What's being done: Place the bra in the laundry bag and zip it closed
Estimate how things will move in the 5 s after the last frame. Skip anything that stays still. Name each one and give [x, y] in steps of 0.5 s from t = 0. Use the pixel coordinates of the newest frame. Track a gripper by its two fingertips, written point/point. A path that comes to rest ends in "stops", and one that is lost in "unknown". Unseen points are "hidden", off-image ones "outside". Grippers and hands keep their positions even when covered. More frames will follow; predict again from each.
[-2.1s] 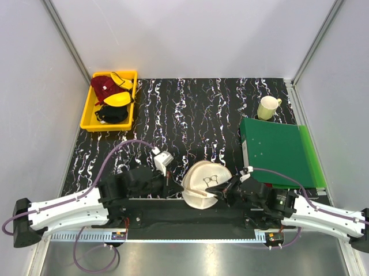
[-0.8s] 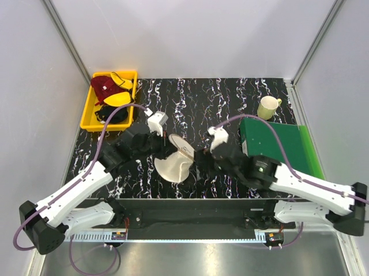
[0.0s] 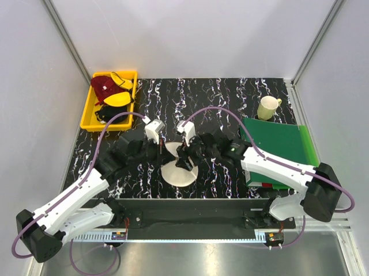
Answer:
white mesh laundry bag: [179, 164] [182, 168] [177, 170] [179, 172] [179, 174] [175, 178] [178, 176] [178, 170] [177, 163] [179, 161] [177, 157]
robot's left gripper: [175, 157]/[175, 157] [173, 157]/[173, 157] [157, 152]/[157, 152] [168, 157]/[168, 157] [168, 160]/[168, 160] [156, 158]/[156, 158] [151, 145]/[151, 145] [158, 150]/[158, 150] [155, 155]/[159, 154] [159, 171]/[161, 170] [177, 184]/[179, 183]
robot's right gripper: [177, 164]/[183, 155] [181, 165]/[182, 164] [187, 164]/[187, 164] [180, 174]/[188, 164] [172, 167]/[174, 165] [180, 171]/[180, 171] [188, 162]/[188, 162] [180, 148]/[180, 148] [194, 185]/[206, 176] [190, 179]/[202, 186] [192, 154]/[203, 163]

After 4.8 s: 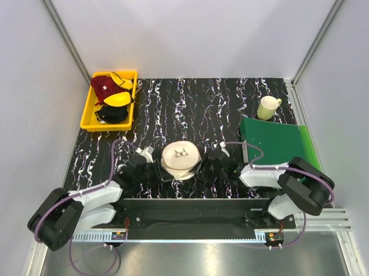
white mesh laundry bag: [181, 160] [171, 153] [171, 153] [173, 152] [175, 152] [178, 151] [178, 150] [179, 148] [179, 149] [178, 150] [175, 147]
robot's left gripper: [171, 178]/[173, 177] [177, 181]/[180, 181] [158, 165]/[164, 164] [159, 168]/[165, 168] [167, 168]/[174, 168] [176, 159]/[183, 158] [177, 156]/[182, 154] [178, 155]/[182, 153] [179, 151]/[180, 151] [174, 152]/[174, 152] [166, 157]/[166, 157]
robot's right gripper: [190, 170]/[197, 176] [201, 148]/[216, 155] [186, 141]/[195, 142] [178, 147]/[183, 147] [182, 145]/[182, 145] [181, 144]/[181, 144] [181, 143]/[181, 143] [180, 142]/[180, 142] [180, 143]/[180, 143] [183, 145]/[183, 145] [182, 137]/[187, 139]

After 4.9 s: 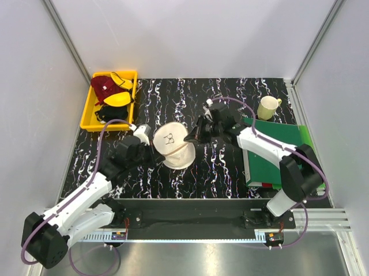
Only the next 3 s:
white mesh laundry bag: [175, 145] [178, 152] [183, 155] [180, 156] [179, 155] [177, 158] [179, 158]
robot's left gripper: [164, 157]/[164, 157] [178, 154]/[178, 154] [183, 156]/[183, 156] [184, 156]/[184, 156] [159, 152]/[159, 152] [154, 145]/[162, 144] [172, 168]/[182, 173]
robot's right gripper: [186, 140]/[186, 140] [190, 149]/[202, 155] [190, 148]/[194, 152] [189, 149]/[189, 149] [192, 147]/[192, 147] [204, 145]/[210, 148] [199, 171]/[217, 171]

